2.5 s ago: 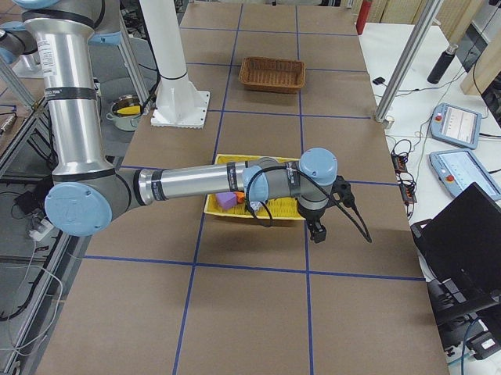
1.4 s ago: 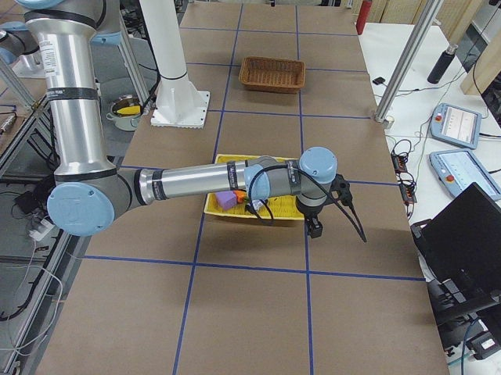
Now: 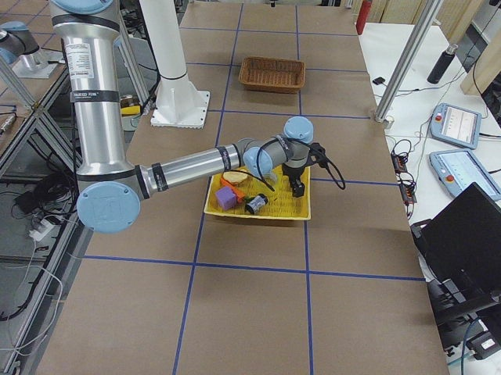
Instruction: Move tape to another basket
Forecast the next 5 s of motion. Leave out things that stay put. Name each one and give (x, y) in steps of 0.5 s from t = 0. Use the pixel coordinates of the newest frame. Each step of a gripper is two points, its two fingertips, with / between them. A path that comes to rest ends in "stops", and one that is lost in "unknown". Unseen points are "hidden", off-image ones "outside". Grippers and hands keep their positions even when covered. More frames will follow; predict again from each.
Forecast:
yellow tape roll: (267, 175) (267, 175) (267, 175) (267, 175) (267, 175) (276, 144) (284, 109) (275, 92) (267, 75) (264, 64) (270, 62)
robot's left gripper: (276, 2)/(273, 8) (276, 2)/(273, 8) (276, 2)/(273, 8) (277, 1)/(273, 7) (276, 2)/(273, 7) (277, 2)/(274, 7) (282, 3)/(280, 7) (287, 8)/(285, 9) (284, 17)/(283, 14) (286, 21)/(284, 16) (283, 28)/(283, 22)
robot's right gripper: (286, 175)/(295, 195) (274, 177)/(285, 192) (268, 180)/(278, 194) (266, 184)/(274, 194) (268, 186)/(271, 190) (278, 165)/(280, 169) (287, 120)/(288, 125) (279, 94)/(280, 99) (267, 79)/(268, 84) (263, 74)/(264, 79) (259, 72)/(260, 77)

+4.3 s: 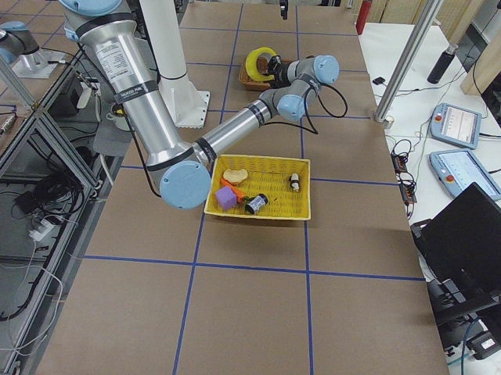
yellow tape roll: (261, 65) (268, 63) (274, 61) (280, 59) (297, 48) (301, 42) (302, 36) (302, 33) (298, 32) (296, 31) (294, 29)
robot's left gripper: (285, 20)/(283, 16) (284, 25)/(284, 19) (281, 30)/(282, 23) (280, 30)/(283, 21) (279, 31)/(285, 17) (281, 27)/(289, 7) (283, 24)/(293, 2) (283, 27)/(292, 4) (287, 26)/(296, 2) (291, 23)/outside (292, 21)/outside
robot's right gripper: (264, 74)/(265, 80) (261, 71)/(262, 77) (262, 76)/(263, 82) (279, 69)/(279, 74) (296, 58)/(295, 63) (300, 46)/(299, 52) (300, 43)/(299, 48) (298, 42)/(297, 47) (295, 41)/(293, 46) (290, 38)/(289, 43) (288, 37)/(287, 43)

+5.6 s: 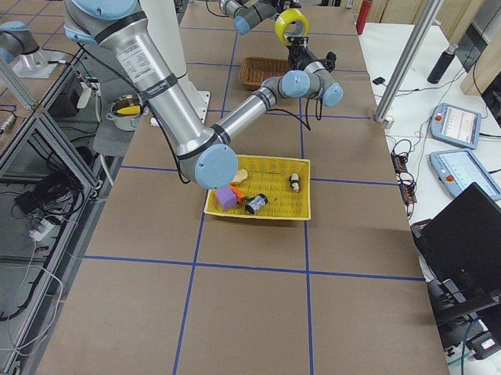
yellow tape roll: (291, 27) (291, 27) (287, 25) (285, 25) (287, 34) (285, 37) (279, 39) (272, 46) (269, 54) (273, 62) (276, 70)
robot's left gripper: (294, 20)/(300, 5) (295, 17)/(298, 10) (294, 15)/(296, 9) (289, 17)/(291, 11) (291, 34)/(292, 31) (288, 38)/(289, 36) (282, 38)/(283, 38) (270, 50)/(272, 51) (268, 61)/(269, 63) (272, 68)/(272, 70) (276, 76)/(276, 79)
robot's right gripper: (288, 36)/(287, 41) (291, 34)/(289, 41) (297, 28)/(290, 49) (304, 38)/(299, 62) (309, 55)/(306, 80) (315, 70)/(315, 96) (317, 87)/(318, 114) (315, 102)/(320, 128) (315, 115)/(323, 141) (315, 122)/(325, 147) (316, 127)/(325, 151)

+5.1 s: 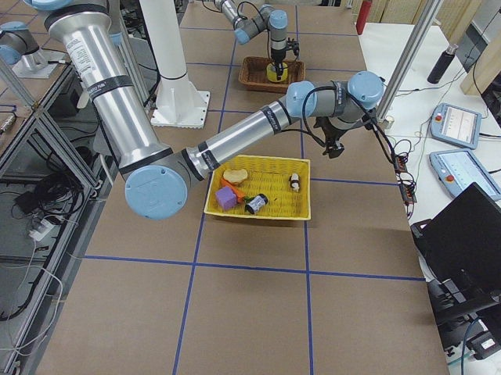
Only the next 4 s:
robot's left gripper: (277, 77)/(277, 79) (275, 76)/(277, 82) (282, 56)/(285, 64) (297, 26)/(296, 35) (301, 6)/(298, 15) (299, 2)/(296, 9) stops
robot's right gripper: (316, 128)/(325, 152) (318, 136)/(325, 161) (321, 144)/(328, 168) (324, 159)/(331, 182) (322, 182)/(328, 205) (315, 203)/(321, 227) (307, 203)/(313, 228) (306, 200)/(312, 225) (305, 200)/(311, 225)

